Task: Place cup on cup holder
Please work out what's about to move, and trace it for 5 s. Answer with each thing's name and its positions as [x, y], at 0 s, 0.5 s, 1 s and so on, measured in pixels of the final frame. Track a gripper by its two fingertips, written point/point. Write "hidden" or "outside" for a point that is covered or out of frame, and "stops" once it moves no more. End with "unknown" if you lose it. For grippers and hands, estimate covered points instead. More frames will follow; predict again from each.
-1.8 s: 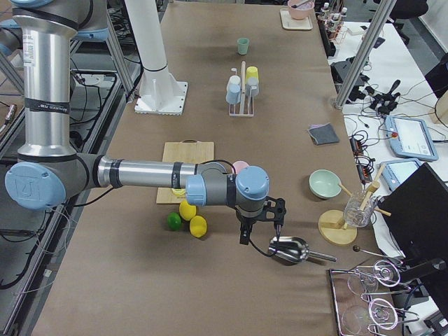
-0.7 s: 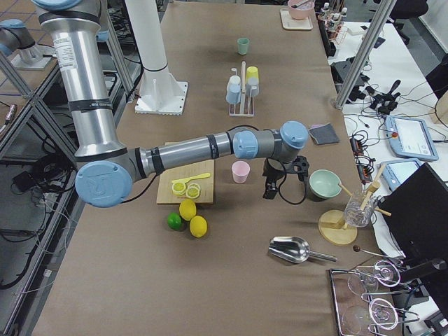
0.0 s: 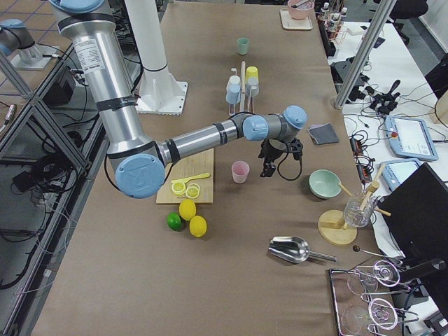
robot's left gripper: outside outside outside/[281, 4] [276, 9]/[280, 17] [274, 21]/[278, 28] [263, 35]/[266, 42] [256, 40]/[258, 47] [250, 41]/[252, 48] [248, 41]/[250, 48] [245, 43]/[247, 51] [244, 44]/[246, 52]
robot's right gripper: [260, 159]/[262, 176] [259, 163]/[262, 180] [262, 161]/[265, 178] [258, 163]/[259, 180] [251, 167]/[253, 183] [249, 166]/[251, 183] [247, 165]/[249, 182] [245, 167]/[247, 183] [244, 169]/[245, 185] stops

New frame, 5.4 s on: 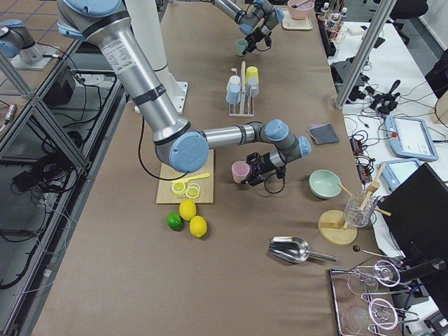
pink cup: [240, 171] [239, 171] [239, 170] [245, 162] [253, 152] [260, 141] [265, 129] [268, 116] [273, 103] [279, 91] [278, 83]
green cup: [242, 47] [240, 47] [245, 41] [257, 32] [271, 21] [285, 10] [290, 7] [291, 7] [286, 10] [264, 26] [255, 35]
robot's left gripper: [242, 46]/[243, 53] [240, 48]/[241, 53] [242, 44]/[244, 50] [254, 32]/[257, 36] [269, 21]/[272, 24] [287, 12]/[289, 14] [304, 3]/[306, 3] outside [295, 3]/[290, 1] [269, 25]/[263, 25] [253, 38]/[247, 39]
robot's right gripper: [240, 168]/[241, 183] [238, 168]/[239, 181] [237, 168]/[238, 181] [243, 164]/[245, 177] [252, 153]/[254, 166] [261, 137]/[262, 151] [265, 124]/[266, 137] [269, 108]/[269, 122] [275, 94]/[277, 107] [281, 80]/[287, 89] [281, 72]/[292, 76]

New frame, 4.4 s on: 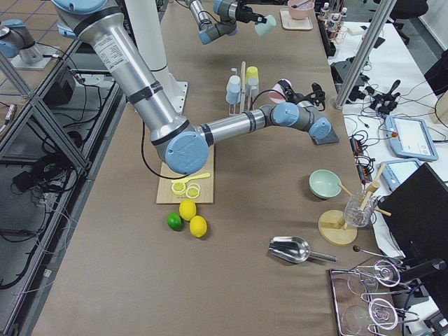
pink cup: [279, 92] [278, 84] [278, 76] [275, 71] [271, 71] [267, 72] [263, 74] [259, 75] [257, 76] stops
green cup: [265, 25] [256, 34] [246, 43] [243, 50] [245, 54] [246, 57] [244, 57] [243, 58] [241, 60] stops
robot's left gripper: [273, 22]/[267, 22] [255, 37]/[249, 38] [248, 43]/[242, 43] [251, 45]/[246, 46] [253, 50]/[248, 53] [253, 51]/[248, 53] [251, 53]/[246, 55] [250, 54]/[245, 57] [248, 56]/[243, 58] stops
robot's right gripper: [280, 82]/[286, 92] [281, 73]/[292, 77] [273, 67]/[286, 67] [267, 69]/[280, 67] [264, 69]/[277, 66] [257, 72]/[270, 69] [253, 73]/[265, 70] [252, 74]/[264, 71] stops

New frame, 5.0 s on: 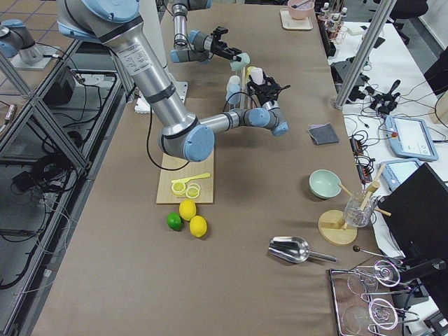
pink cup: [256, 77] [257, 78] [257, 81] [256, 88] [255, 94] stops
green cup: [240, 62] [236, 68] [234, 73] stops
robot's left gripper: [247, 57]/[242, 60] [247, 57]/[240, 60] [253, 46]/[246, 49] [273, 15]/[266, 18] outside/[288, 3] outside/[300, 2] outside/[287, 4] outside/[268, 6] outside/[250, 1] outside/[244, 4] outside/[245, 4]
robot's right gripper: [250, 75]/[262, 72] [250, 76]/[262, 73] [250, 76]/[262, 73] [249, 78]/[265, 74] [253, 76]/[270, 73] [266, 69]/[282, 69] [277, 73]/[286, 85] [272, 86]/[275, 103] [259, 98]/[256, 116] [245, 112]/[240, 129] [246, 138]/[250, 155]

